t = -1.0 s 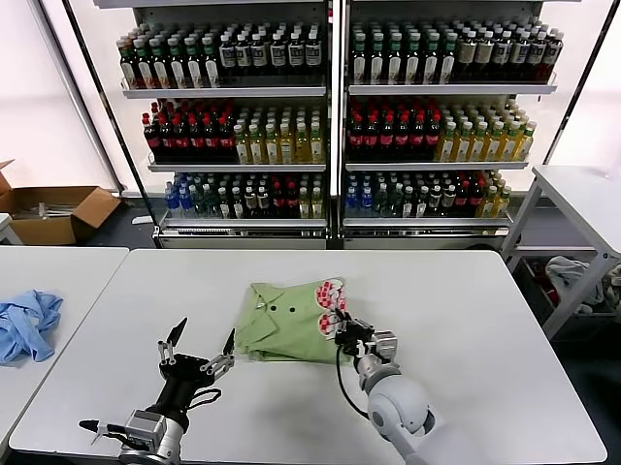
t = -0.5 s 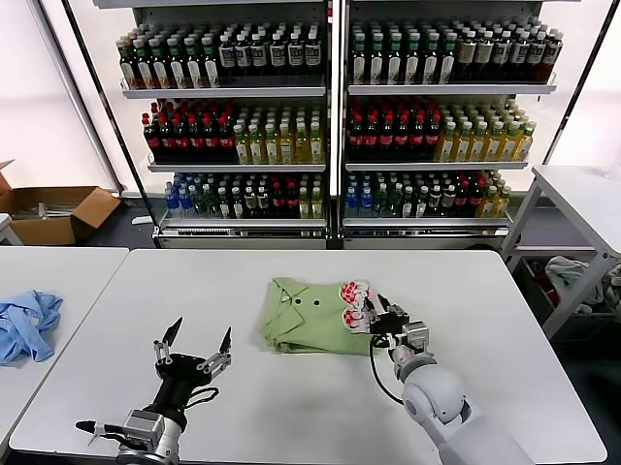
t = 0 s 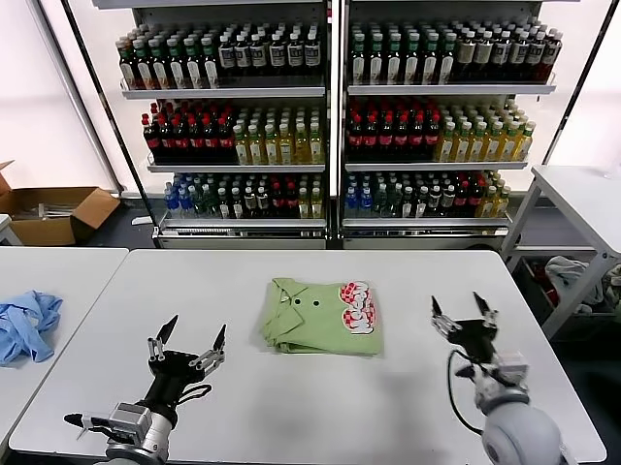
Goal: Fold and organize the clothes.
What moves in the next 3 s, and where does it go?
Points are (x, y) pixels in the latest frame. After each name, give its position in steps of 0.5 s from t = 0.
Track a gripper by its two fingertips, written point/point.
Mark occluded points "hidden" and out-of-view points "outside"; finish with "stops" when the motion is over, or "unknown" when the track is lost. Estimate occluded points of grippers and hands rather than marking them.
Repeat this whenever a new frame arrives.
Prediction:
robot's left gripper: (177, 318)/(223, 326) (179, 329)/(223, 336) (167, 336)/(212, 341) (166, 338)/(210, 343) (160, 341)/(204, 344) (155, 344)/(199, 346) (154, 344)/(198, 346)
robot's right gripper: (469, 295)/(432, 298) (523, 351)/(473, 350) (527, 375)/(476, 376) (526, 381)/(475, 382) (525, 384)/(474, 384) stops

